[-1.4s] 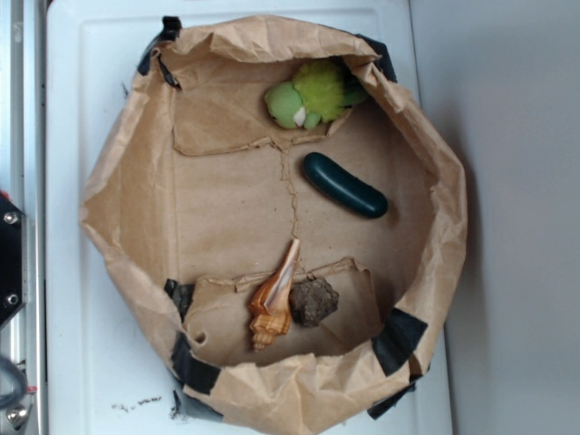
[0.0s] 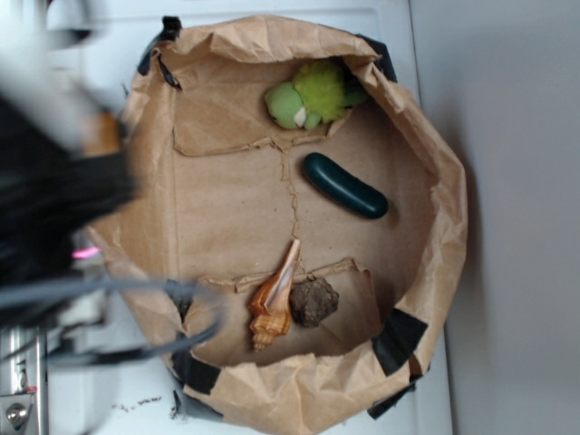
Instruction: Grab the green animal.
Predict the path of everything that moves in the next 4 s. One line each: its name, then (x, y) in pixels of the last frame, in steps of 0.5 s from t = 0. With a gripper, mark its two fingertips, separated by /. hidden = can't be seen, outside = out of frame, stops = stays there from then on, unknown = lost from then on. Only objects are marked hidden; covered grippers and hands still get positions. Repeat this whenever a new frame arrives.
black robot gripper: (95, 186)/(23, 195) (273, 152)/(197, 157) (281, 142)/(208, 148) (314, 100)/(252, 109) (336, 99)/(278, 108) (343, 112)/(286, 119) (340, 97)/(282, 105) (337, 92)/(284, 98) (334, 100)/(295, 104)

